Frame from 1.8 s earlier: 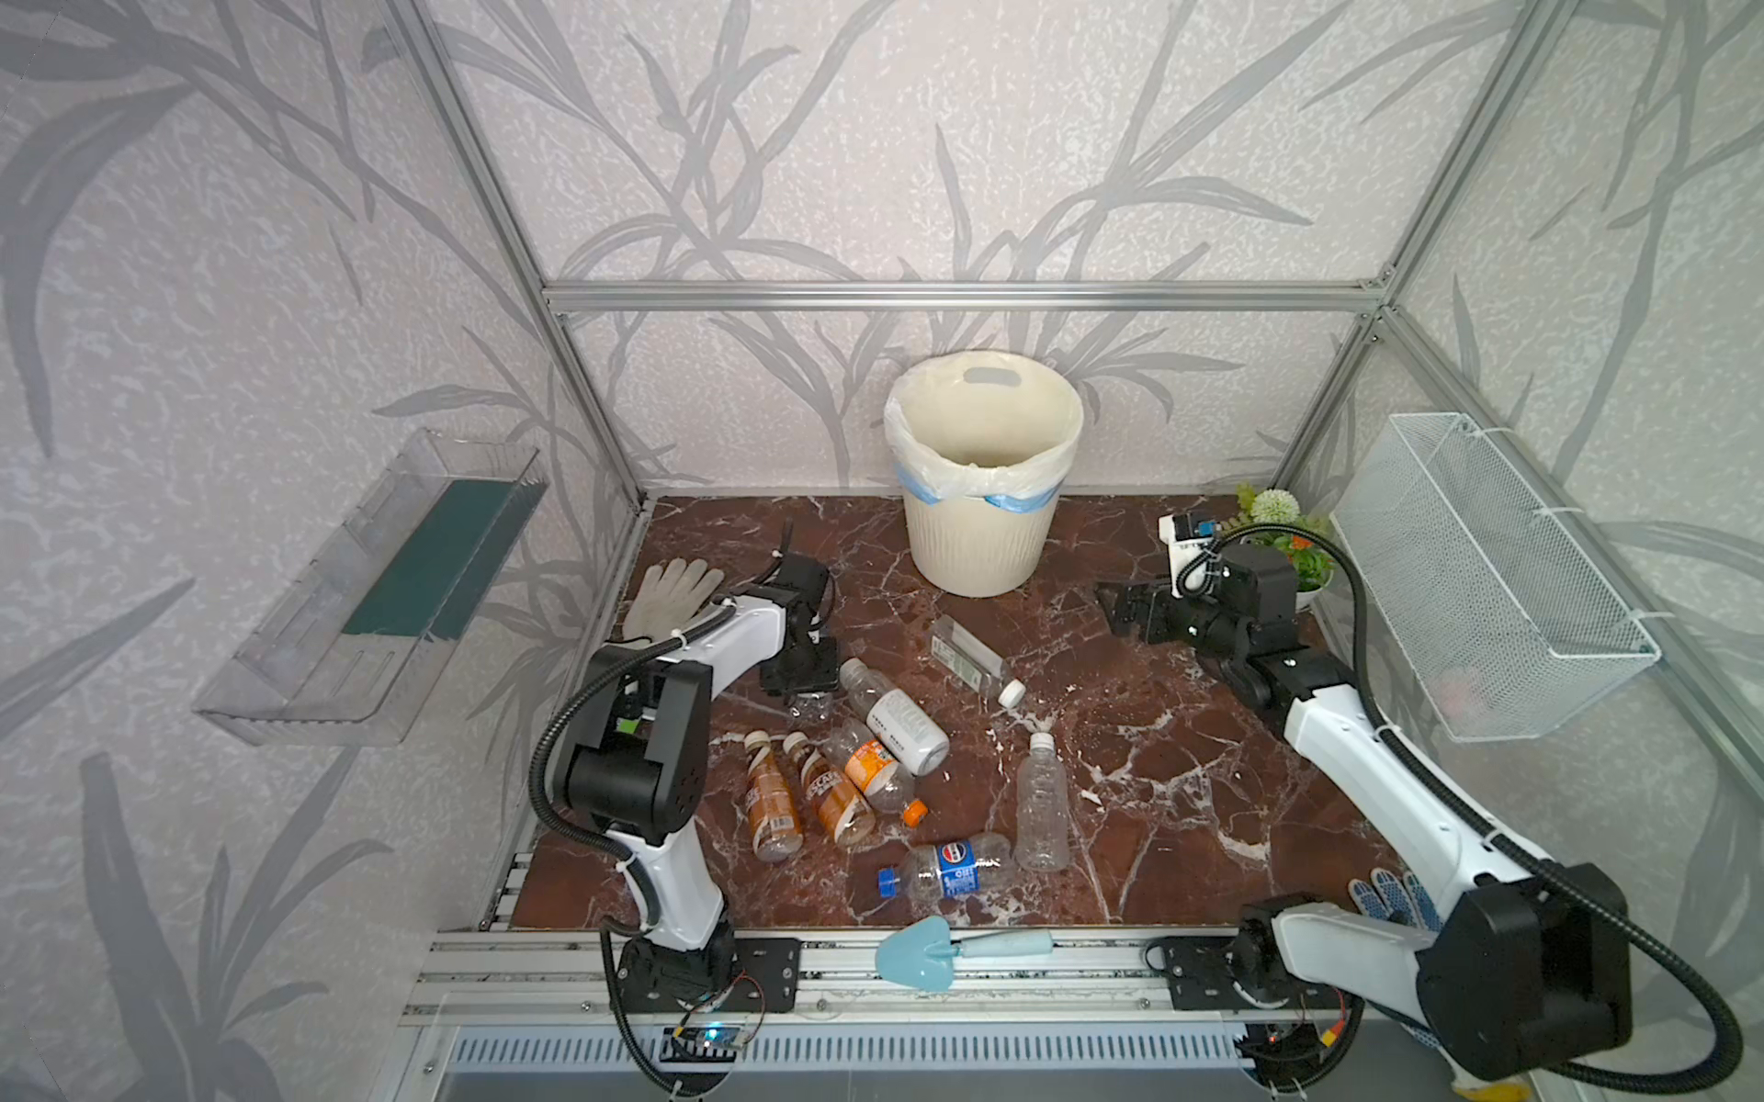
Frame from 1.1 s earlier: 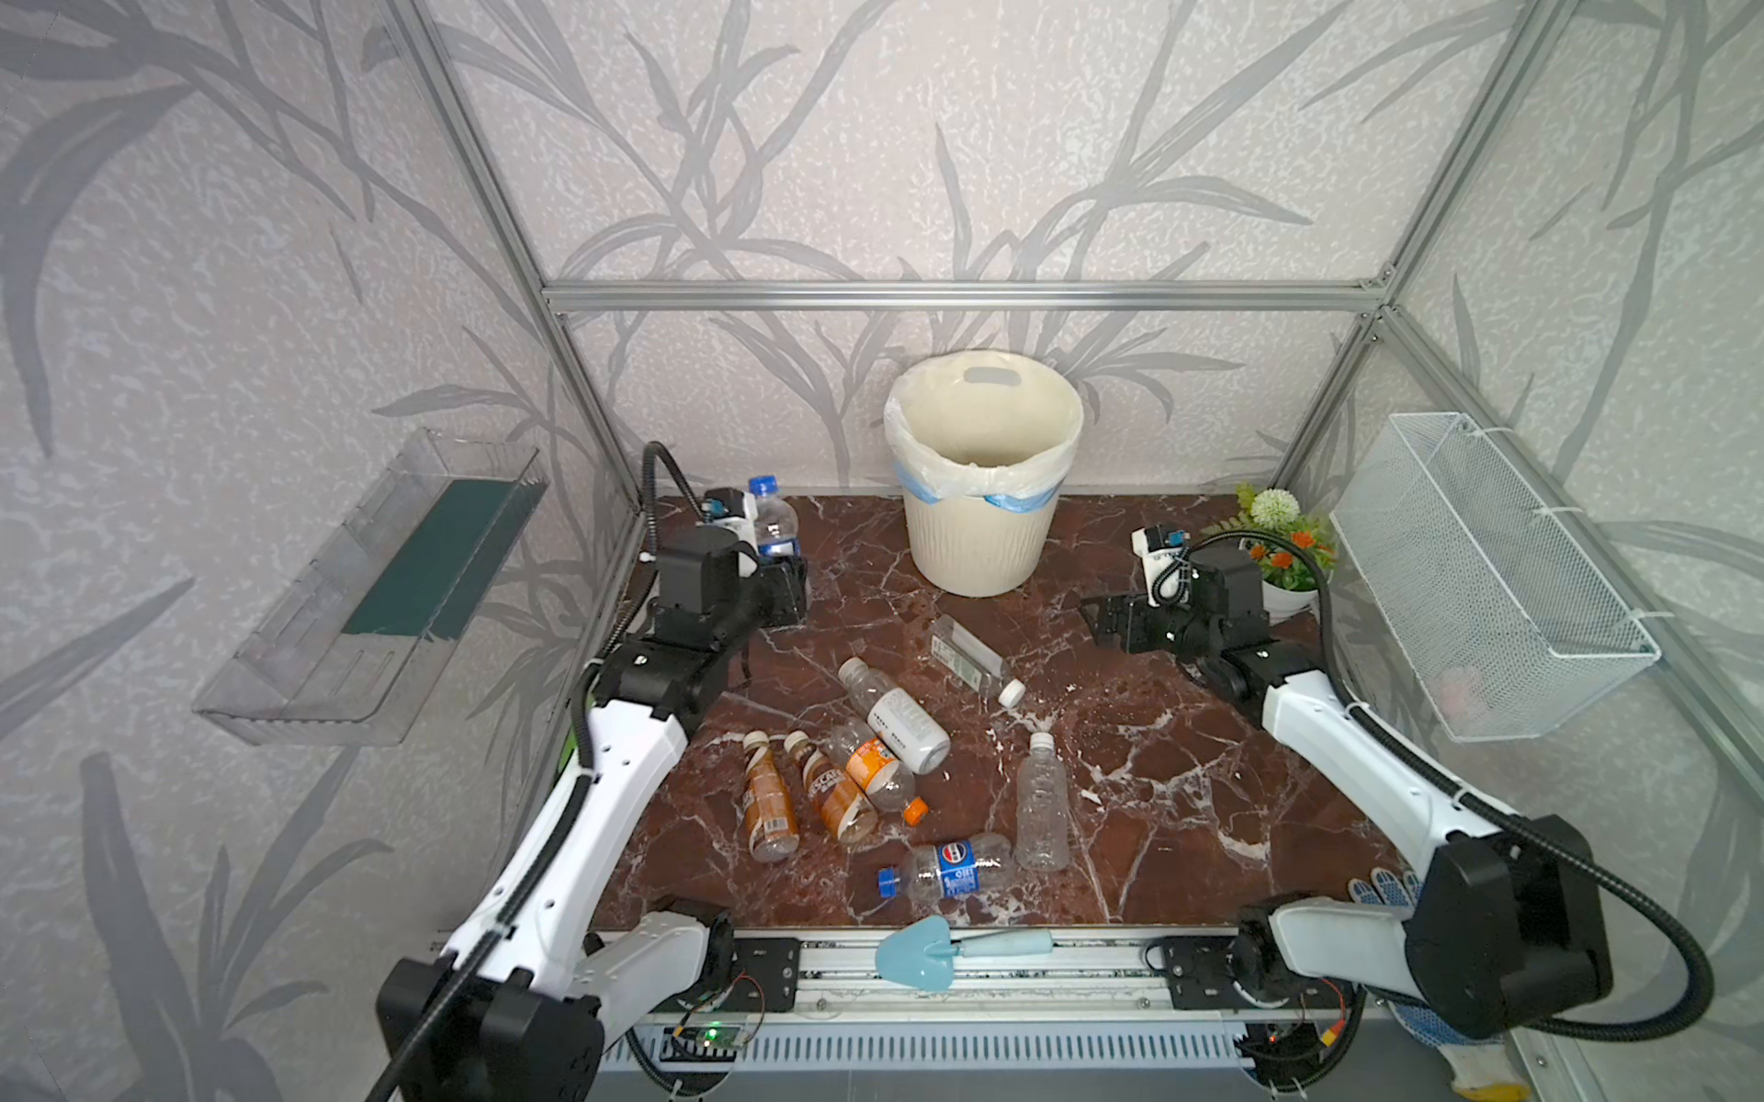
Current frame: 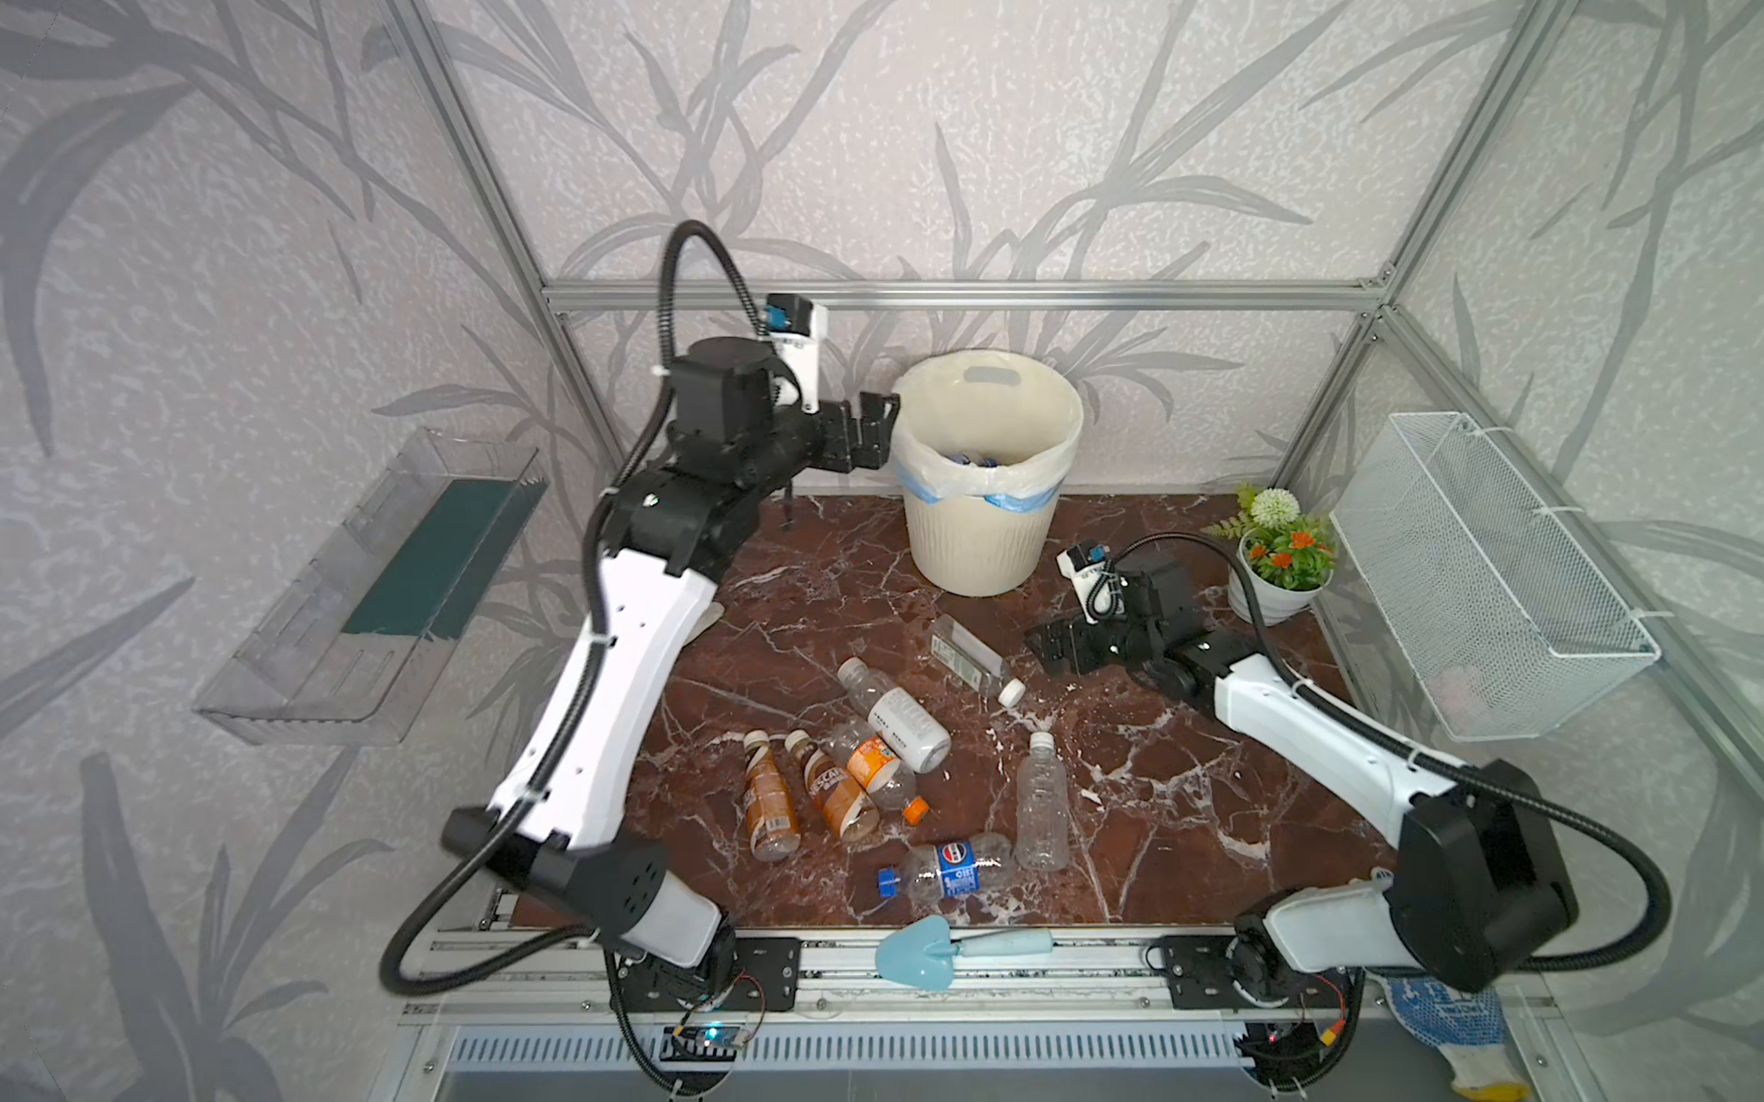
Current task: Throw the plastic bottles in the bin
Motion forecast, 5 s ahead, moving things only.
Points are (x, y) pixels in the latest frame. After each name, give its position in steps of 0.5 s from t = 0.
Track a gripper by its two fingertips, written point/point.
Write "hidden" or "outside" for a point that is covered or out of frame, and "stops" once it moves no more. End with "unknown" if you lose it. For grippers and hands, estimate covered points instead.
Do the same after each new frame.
clear bottle with green label: (973, 661) (973, 661) (973, 661) (995, 630) (1079, 512) (1143, 403) (1011, 423) (987, 460) stops
robot's left gripper: (815, 392)/(894, 402) (697, 587)/(774, 574) (686, 691)/(753, 654) (689, 766)/(749, 715) (701, 803)/(754, 746) (701, 798)/(754, 742) (707, 790)/(760, 737) (712, 801)/(763, 746) (723, 811)/(769, 755) (744, 828)/(785, 779) (756, 836)/(793, 800)
robot's right gripper: (1021, 638)/(1073, 618) (962, 661)/(996, 628) (957, 676)/(977, 654) (971, 659)/(988, 641) (1039, 611)/(1062, 594) (1119, 387)/(1158, 366) (1007, 455)/(1065, 422) (1085, 546)/(1148, 533) (1070, 613)/(1122, 616) stops

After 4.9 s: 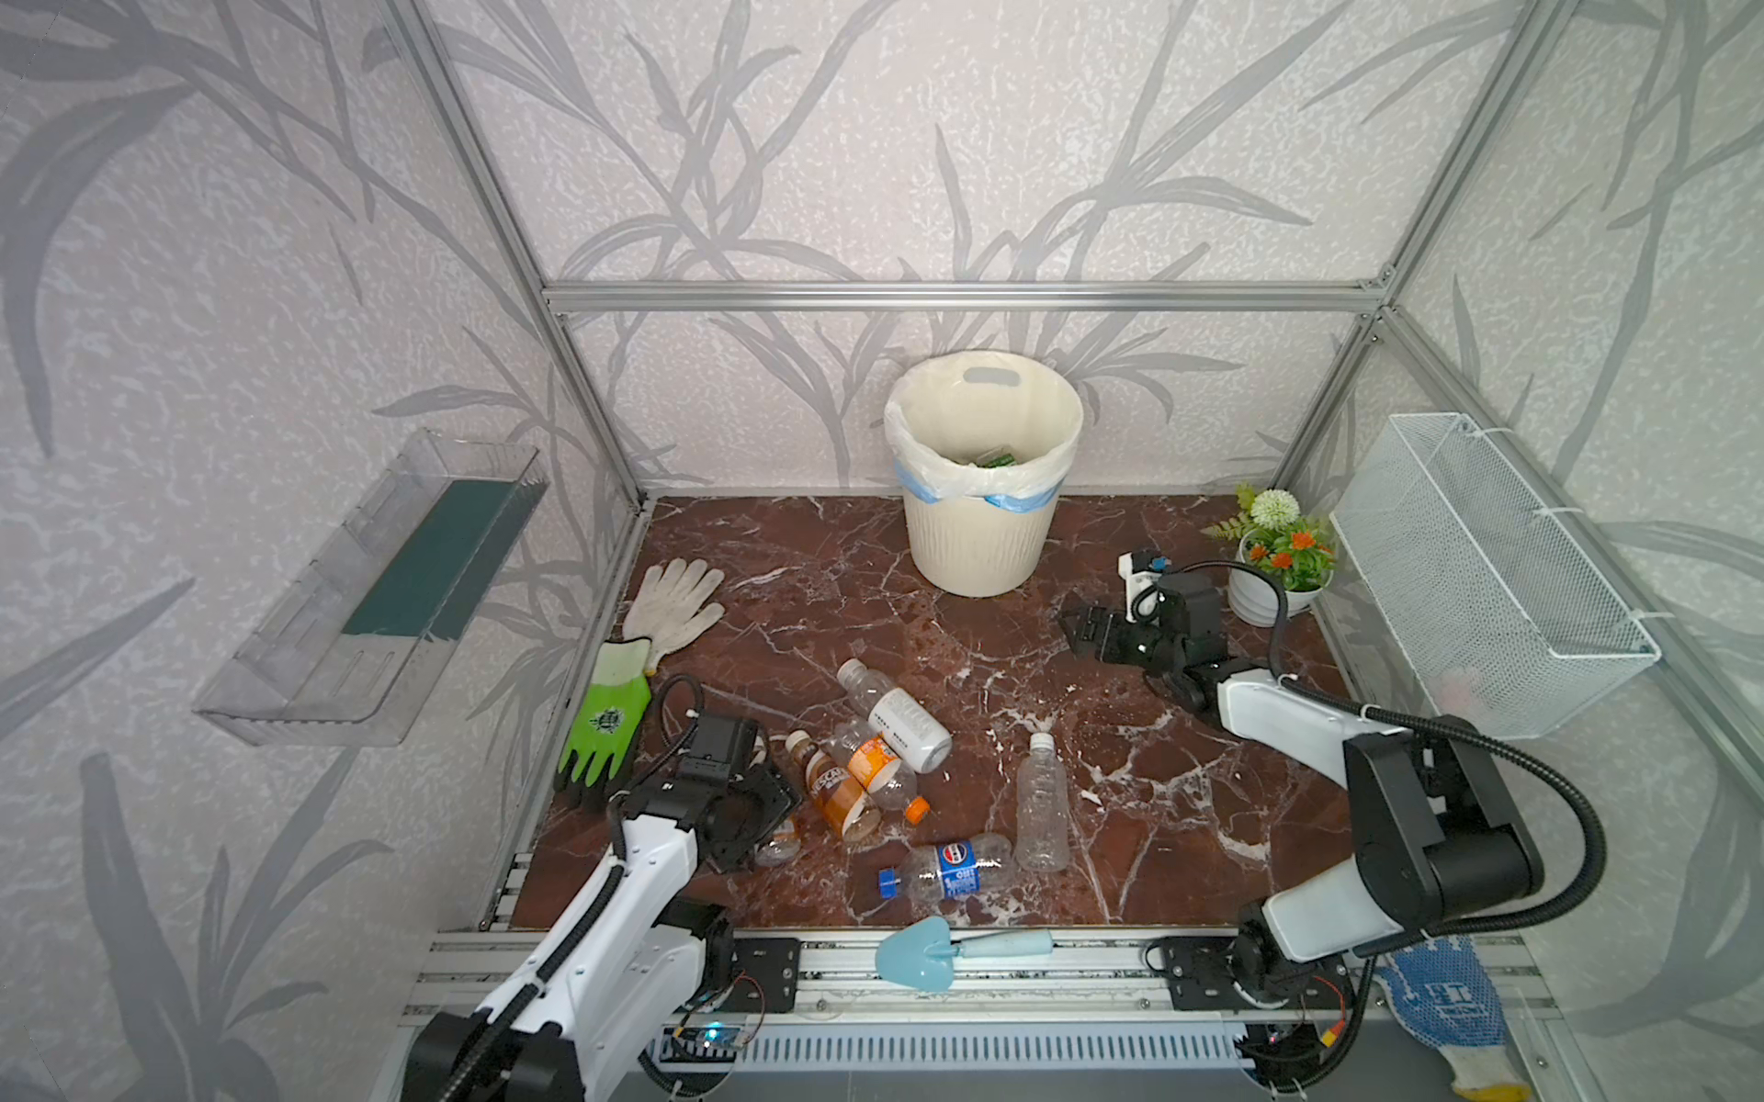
brown coffee bottle: (769, 807) (775, 803) (769, 797) (801, 653) (892, 369) (1023, 416) hidden hidden hidden hidden hidden
clear white-capped bottle: (1042, 807) (1042, 807) (1042, 807) (1042, 807) (1042, 807) (1042, 807) (1042, 807) (1043, 807) (1047, 807) (1055, 787) (1081, 684)
robot's left gripper: (754, 839)/(794, 798) (759, 825)/(796, 792) (747, 815)/(781, 787) (717, 700)/(753, 680) (796, 425)/(834, 422) (916, 382)/(981, 383) (704, 466)/(790, 459) (701, 593)/(773, 575) (715, 597)/(783, 577) stops
robot's right gripper: (1060, 616)/(1108, 622) (1062, 615)/(1111, 621) (1063, 615)/(1112, 620) (1068, 609)/(1117, 612) (1071, 602)/(1121, 603) (1060, 617)/(1111, 616) (1051, 671)/(1109, 667) (1028, 768)/(1095, 771) (1020, 796)/(1082, 798) (1027, 792)/(1069, 793) (1049, 694)/(1087, 694)

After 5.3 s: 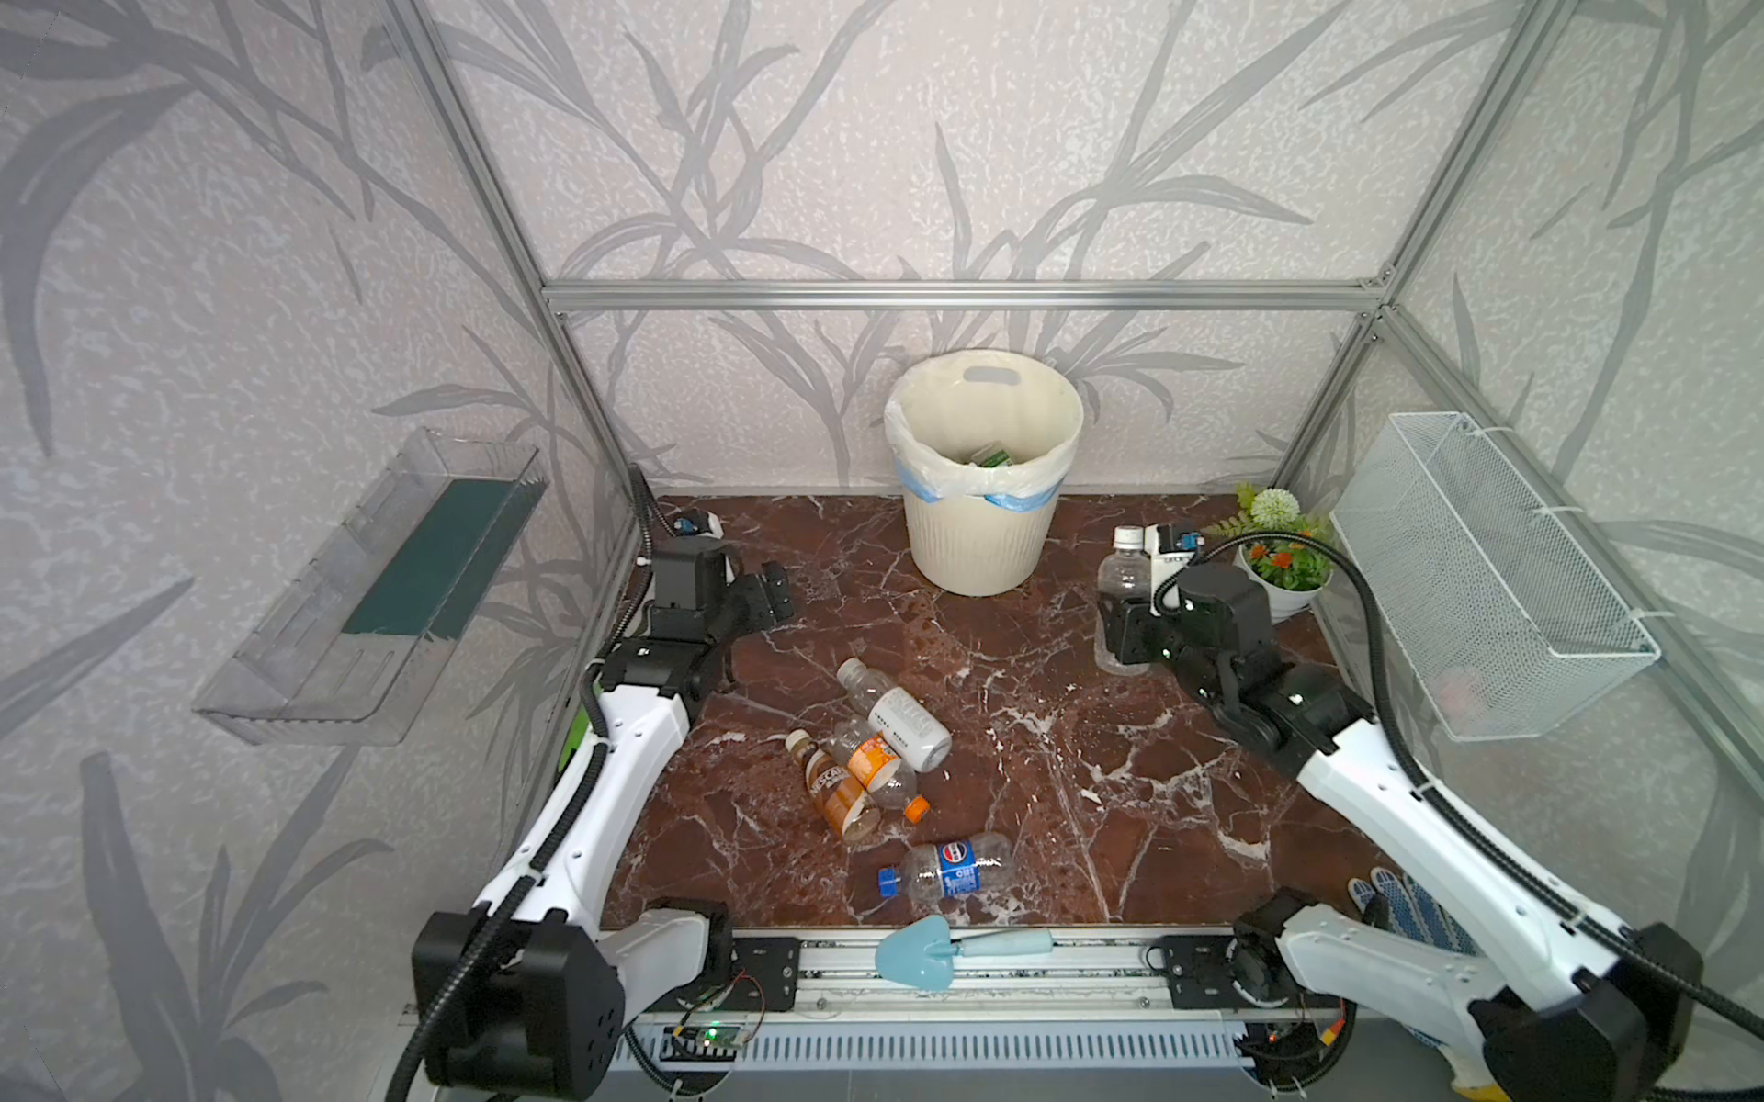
clear white-capped bottle: (1125, 603) (1060, 377) (1015, 379) (998, 451) stops
brown coffee bottle: (830, 791) (830, 791) (830, 791) (830, 791) (830, 791) (828, 793) (818, 803) (797, 789) (773, 703) (804, 472) (929, 407)
robot's left gripper: (715, 595)/(782, 574) (714, 631)/(778, 605) (707, 680)/(769, 651) (743, 732)/(801, 698) (783, 814)/(833, 771) (802, 822)/(848, 775) (804, 827)/(846, 789) (785, 829)/(819, 803) (767, 724)/(802, 707) (783, 528)/(826, 527) (917, 302)/(993, 310)
robot's right gripper: (1098, 597)/(1138, 594) (1103, 403)/(1157, 385) (1007, 399)/(1074, 378) (1093, 490)/(1167, 473) (1092, 548)/(1159, 544) (1095, 555)/(1157, 557) (1099, 552)/(1159, 557) (1098, 553)/(1156, 560) (1087, 594)/(1138, 600) (1066, 644)/(1117, 647) (1042, 651)/(1092, 655)

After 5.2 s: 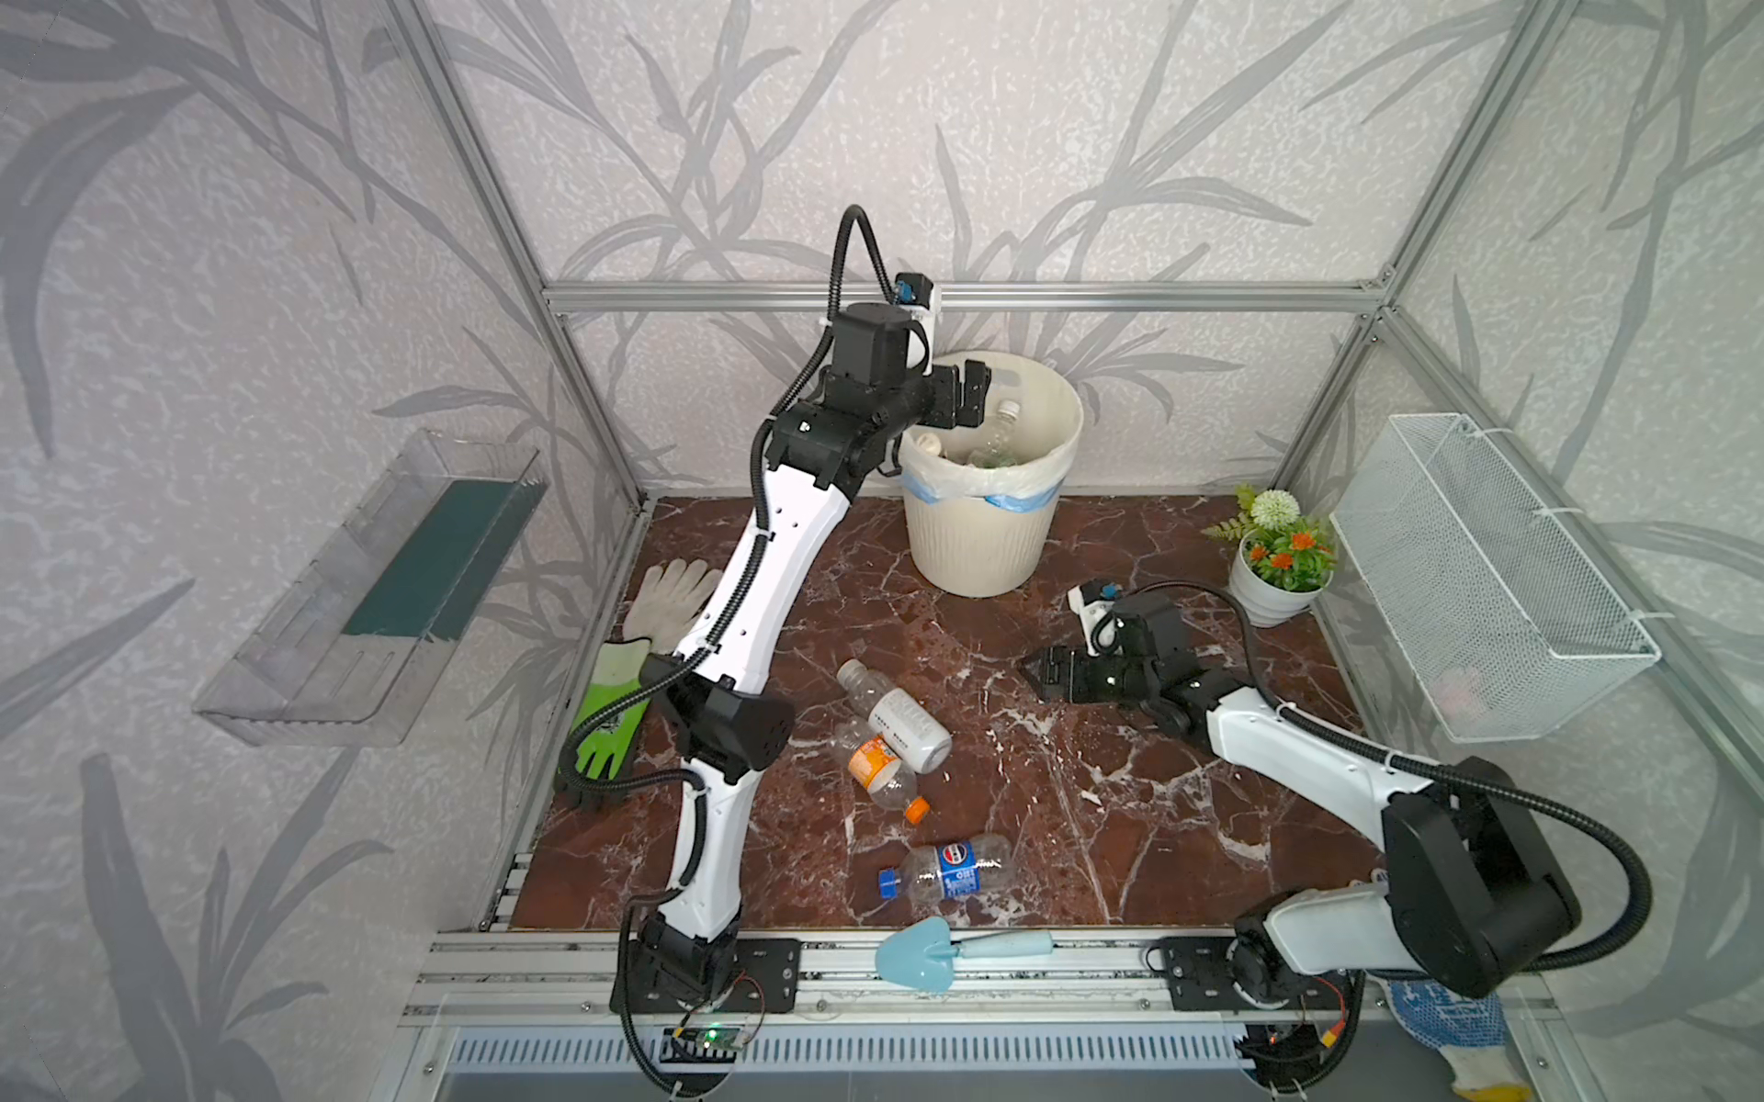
brown coffee bottle: (995, 438) (981, 441) (967, 444) stops
blue-label Pepsi bottle: (948, 871) (948, 871) (948, 871) (948, 871) (948, 870) (945, 864) (954, 840) (995, 797) (1034, 746) (1044, 717) (1047, 700)
orange-label bottle: (877, 771) (877, 771) (877, 771) (877, 771) (877, 771) (877, 771) (876, 772) (874, 776) (876, 783) (887, 798) (892, 804)
robot's left gripper: (916, 363)/(990, 372) (692, 472)/(781, 466) (711, 589)/(788, 582) (718, 590)/(793, 581) (720, 592)/(795, 582) stops
robot's right gripper: (1020, 665)/(1068, 664) (1000, 707)/(1043, 678) (994, 853)/(1004, 777) (972, 897)/(968, 819) (962, 902)/(955, 829) (957, 887)/(952, 828) (959, 859)/(959, 814) (1004, 827)/(1012, 790) (1039, 772)/(1056, 743) (1033, 733)/(1066, 701) (1038, 734)/(1063, 710)

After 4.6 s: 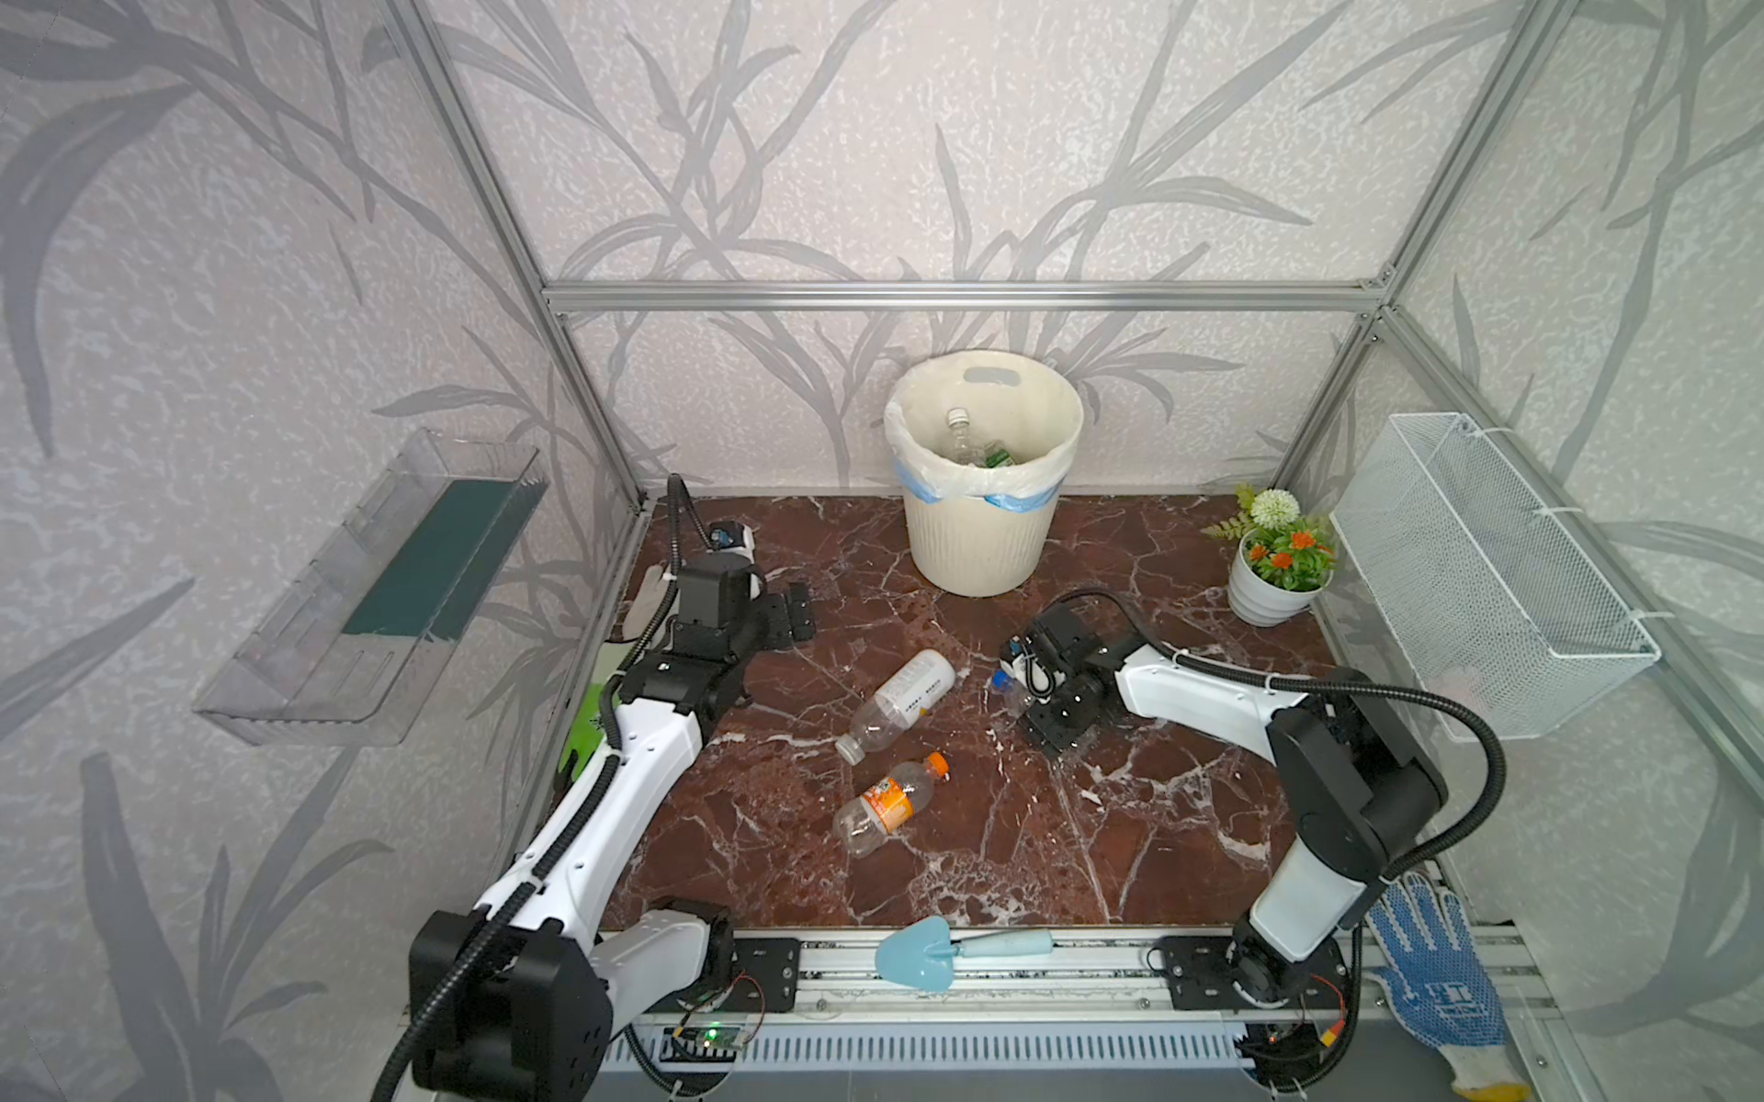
blue-label Pepsi bottle: (1045, 711) (1052, 692) (1124, 610) (1125, 401) (1006, 441) (1017, 452) stops
white-label bottle: (901, 705) (901, 705) (901, 705) (901, 705) (901, 705) (901, 705) (901, 705) (901, 705) (892, 703) (883, 657) (849, 560)
robot's left gripper: (731, 600)/(803, 591) (731, 600)/(803, 591) (755, 596)/(824, 593) (781, 597)/(851, 604) (790, 618)/(859, 628) (830, 639)/(893, 661) (873, 666)/(927, 701) (882, 673)/(928, 708) (885, 682)/(915, 705) (872, 622)/(906, 642) (796, 543)/(841, 552)
robot's right gripper: (1033, 740)/(1068, 707) (1041, 724)/(1066, 701) (1103, 635)/(1142, 614) (1048, 326)/(1114, 294) (1030, 417)/(1095, 383) (1090, 555)/(1158, 532) (1092, 586)/(1157, 574) (1093, 601)/(1155, 593) (1099, 599)/(1160, 593) (1092, 604)/(1149, 600) (1076, 628)/(1129, 626)

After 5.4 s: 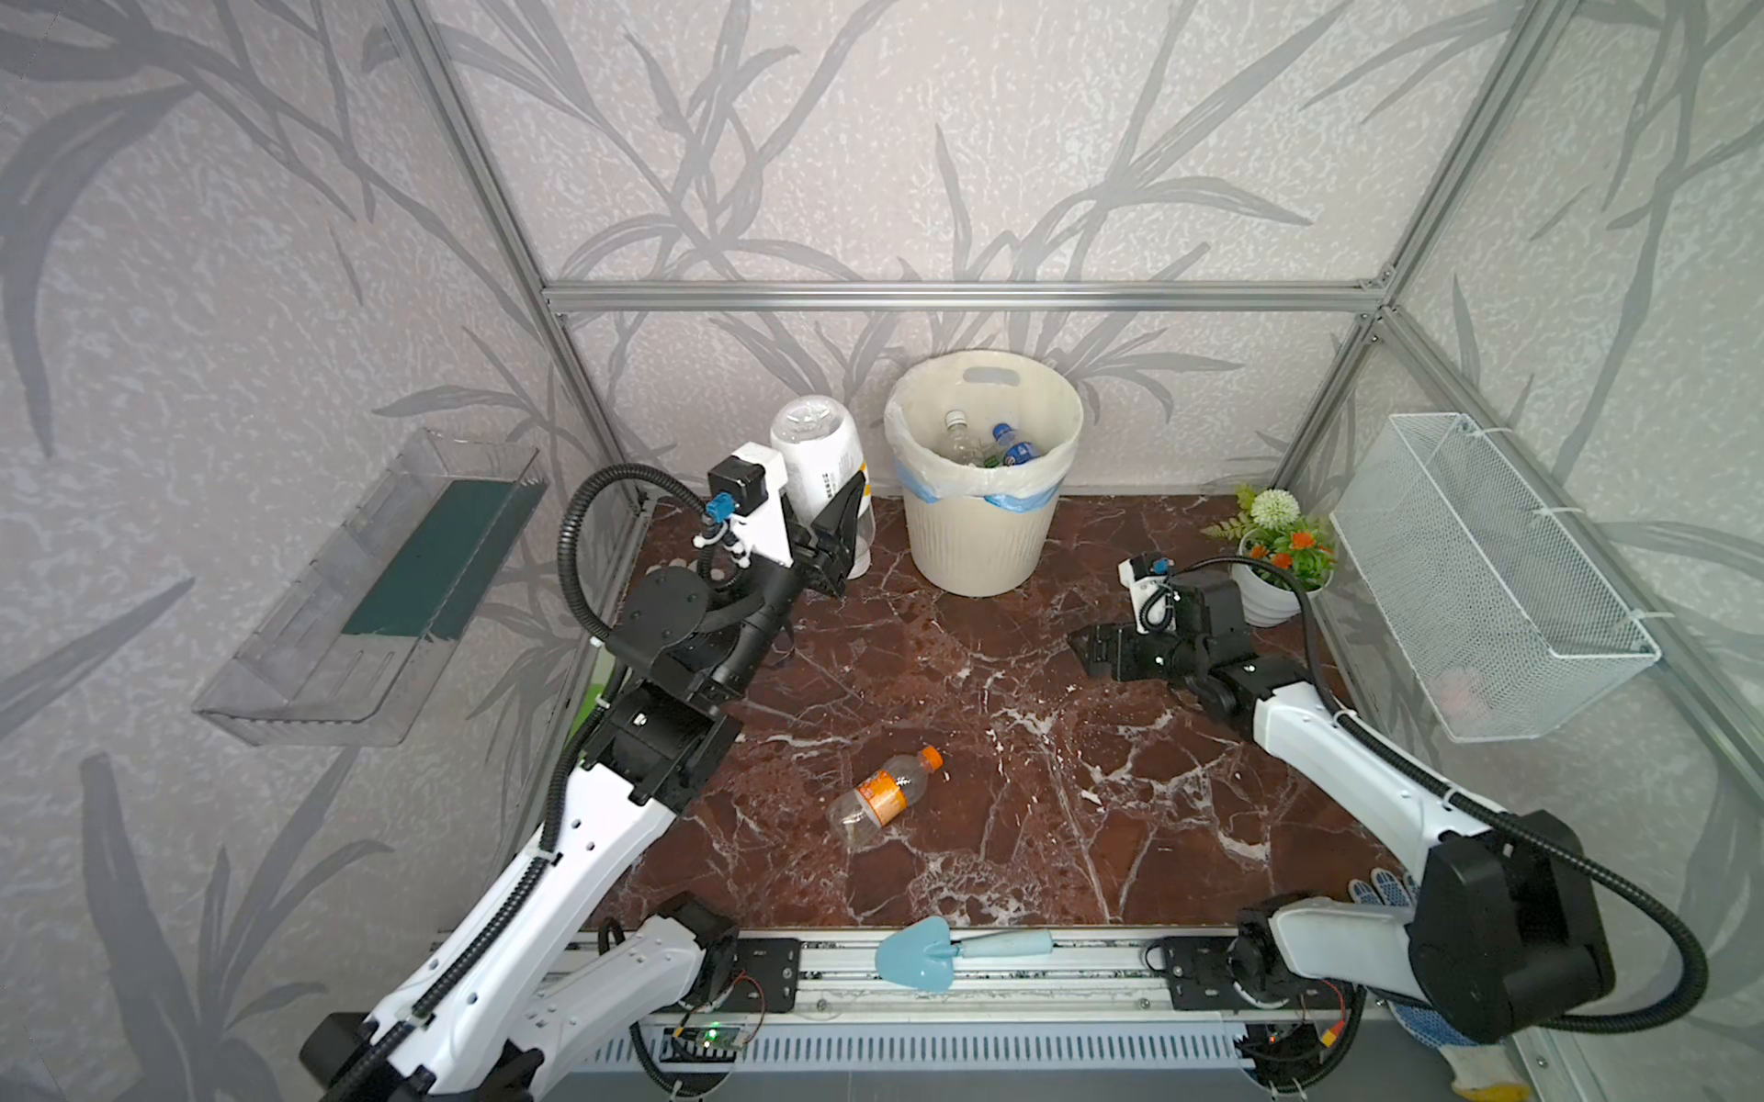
white-label bottle: (824, 488) (934, 303) (943, 435) stops
orange-label bottle: (885, 793) (885, 793) (885, 793) (885, 793) (885, 793) (882, 799) (882, 798) (912, 733) (988, 581) (1063, 453) (1092, 372)
robot's left gripper: (814, 458)/(861, 475) (918, 222)/(1000, 252) (841, 402)/(919, 424) (730, 567)/(807, 579) (692, 572)/(771, 570) stops
robot's right gripper: (1070, 638)/(1123, 633) (1060, 639)/(1111, 636) (1029, 661)/(1080, 645) (949, 748)/(970, 682) (897, 821)/(884, 744) (884, 837)/(865, 769) (889, 826)/(877, 776) (884, 777)/(885, 736) (950, 581)/(985, 548) (1029, 445)/(1083, 426) (1033, 330)/(1088, 318)

